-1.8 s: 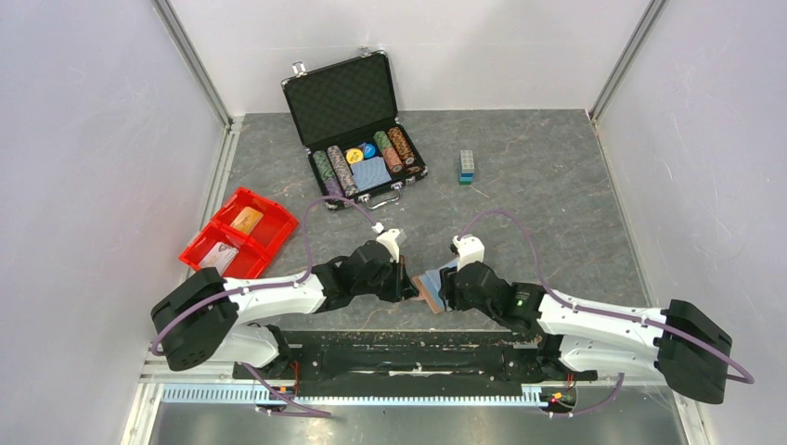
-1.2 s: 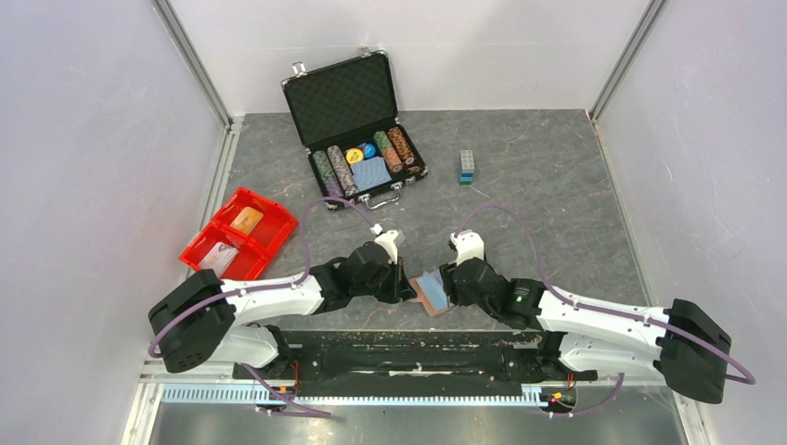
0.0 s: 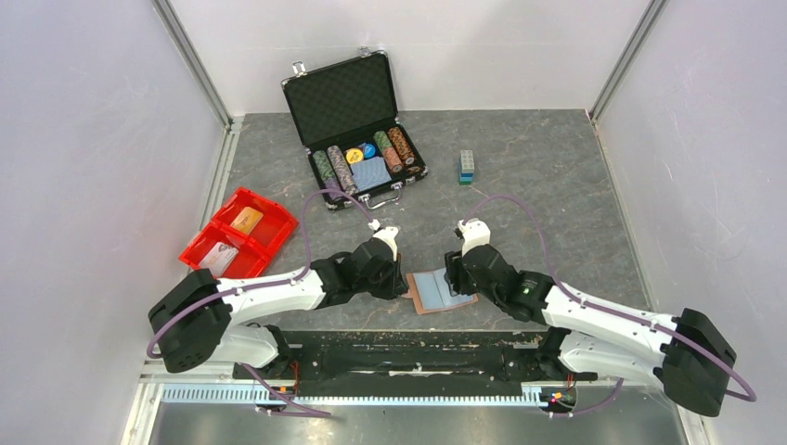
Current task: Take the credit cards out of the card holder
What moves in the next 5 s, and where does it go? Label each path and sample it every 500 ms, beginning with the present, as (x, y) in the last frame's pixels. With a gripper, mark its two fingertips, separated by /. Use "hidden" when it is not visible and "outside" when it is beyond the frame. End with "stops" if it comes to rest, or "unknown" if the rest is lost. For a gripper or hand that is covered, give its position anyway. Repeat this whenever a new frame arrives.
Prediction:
robot's left gripper: (406, 289)/(406, 289) (406, 289)/(406, 289) (408, 291)/(408, 291) (409, 292)/(409, 292) (410, 292)/(410, 292) (410, 292)/(410, 292) (410, 292)/(410, 292) (402, 282)/(411, 283) (416, 279)/(423, 280) (434, 281)/(441, 281) (436, 288)/(443, 288)
robot's right gripper: (446, 276)/(465, 268) (444, 287)/(461, 281) (436, 290)/(452, 284) (434, 291)/(452, 284) (446, 289)/(465, 283) (441, 291)/(459, 284) (433, 292)/(451, 285) (425, 294)/(440, 288) (437, 285)/(449, 280) (453, 279)/(466, 275) (458, 281)/(472, 276)

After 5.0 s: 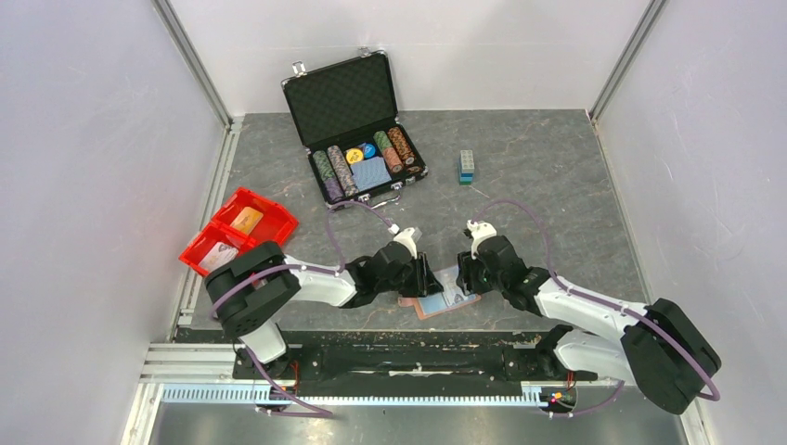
white credit card: (454, 288) (450, 291) (447, 293) (446, 293) (445, 293) (445, 293) (443, 294) (435, 291) (424, 287) (423, 281) (426, 274)
robot's left gripper: (436, 288)/(443, 288) (436, 292)/(443, 292) (428, 293)/(436, 293) (429, 294)/(436, 294) (434, 295)/(438, 295) (436, 295)/(436, 295) (436, 296)/(436, 296) (435, 295)/(435, 295) (419, 289)/(419, 289) (410, 274)/(410, 274) (422, 272)/(422, 272)
robot's right gripper: (458, 280)/(472, 276) (461, 283)/(465, 282) (455, 282)/(463, 280) (450, 290)/(455, 289) (449, 292)/(452, 291) (450, 292)/(452, 291) (450, 292)/(452, 291) (450, 292)/(452, 291) (450, 292)/(452, 291) (441, 282)/(451, 278) (431, 269)/(436, 265)

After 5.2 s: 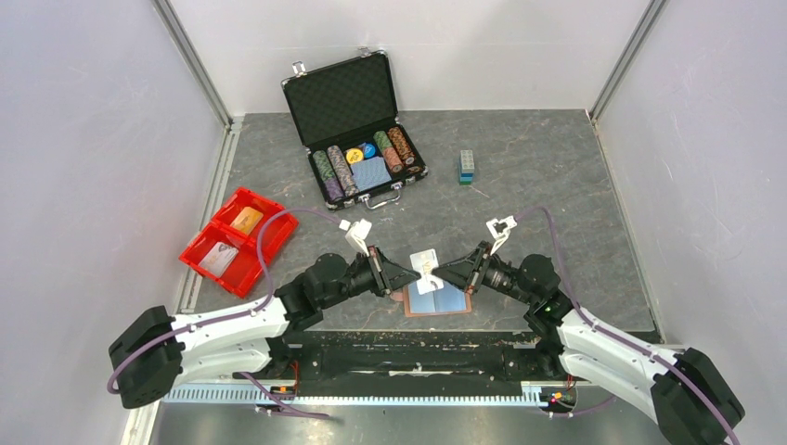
white credit card: (427, 272) (426, 289) (426, 309) (421, 309) (411, 290) (363, 238) hidden hidden (223, 255) stops
robot's left gripper: (420, 274)/(420, 274) (397, 267)/(410, 271) (402, 297)/(410, 303) (414, 308)/(417, 310) (405, 288)/(405, 288) (328, 231)/(328, 231) (249, 229)/(249, 229) (220, 244)/(220, 244) stops
robot's right gripper: (433, 270)/(433, 269) (433, 297)/(433, 297) (433, 314)/(433, 314) (432, 313)/(432, 313) (430, 296)/(433, 288) (435, 278)/(455, 267) (435, 281)/(456, 269) (437, 280)/(460, 264) (438, 288)/(460, 271) stops

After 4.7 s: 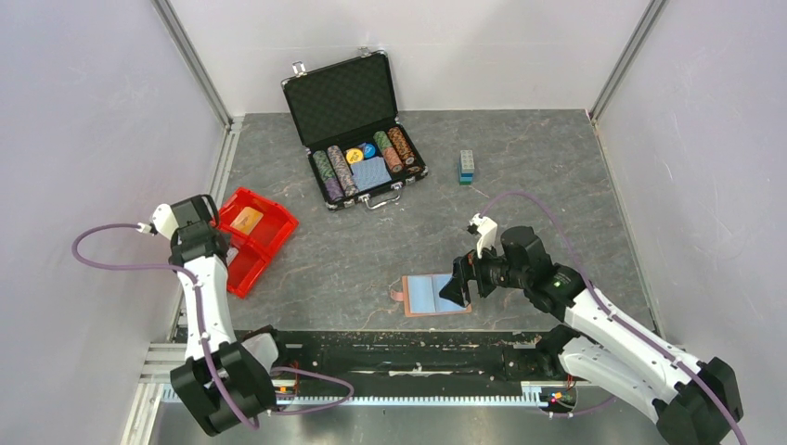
robot's left gripper: (216, 248)/(216, 248) (218, 250)/(218, 250) (219, 249)/(219, 249) (219, 242)/(219, 242) (217, 240)/(217, 240) (213, 243)/(213, 243) (204, 250)/(207, 247) (217, 232)/(221, 228) (304, 219)/(309, 217) (374, 271)/(378, 270) (411, 279)/(412, 279)
robot's right gripper: (440, 292)/(462, 275) (437, 286)/(458, 269) (437, 284)/(457, 266) (435, 281)/(456, 264) (433, 279)/(454, 263) (433, 279)/(454, 262) (434, 280)/(455, 264) (440, 281)/(462, 264) (447, 285)/(470, 274) (451, 298)/(464, 294) (450, 295)/(462, 292)

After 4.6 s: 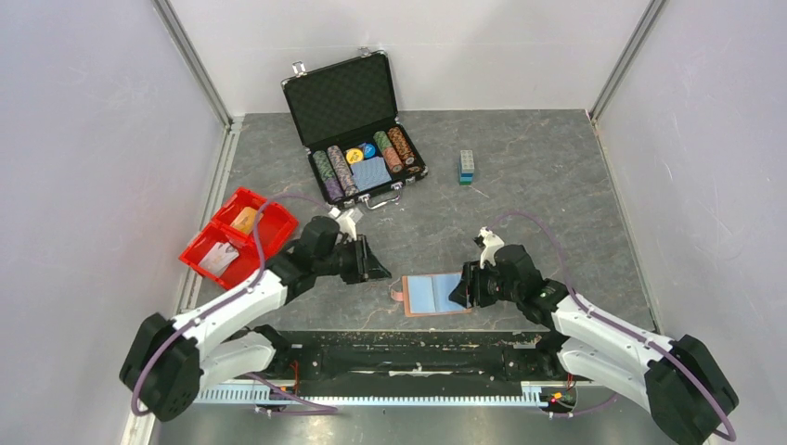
robot's left gripper: (386, 275)/(390, 274) (418, 285)/(418, 285) (420, 297)/(420, 297) (420, 297)/(420, 297) (419, 296)/(419, 296) (406, 288)/(411, 287) (405, 295)/(409, 294) (407, 295)/(410, 294) stops
robot's right gripper: (450, 296)/(462, 293) (451, 294)/(464, 291) (450, 296)/(459, 294) (443, 292)/(450, 291) (434, 290)/(438, 289) (443, 286)/(458, 283) (446, 290)/(455, 288) (439, 288)/(440, 288) (435, 287)/(435, 287) (423, 282)/(433, 280) (455, 273)/(470, 270)

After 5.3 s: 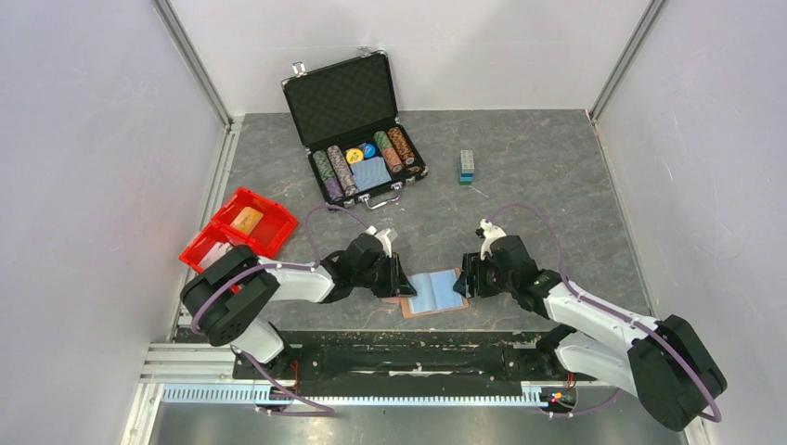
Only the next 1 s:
robot's left gripper: (412, 293)/(415, 293) (404, 265)/(410, 265) (355, 230)/(383, 234)
robot's right gripper: (454, 287)/(471, 284) (452, 275)/(472, 269) (487, 230)/(523, 222)

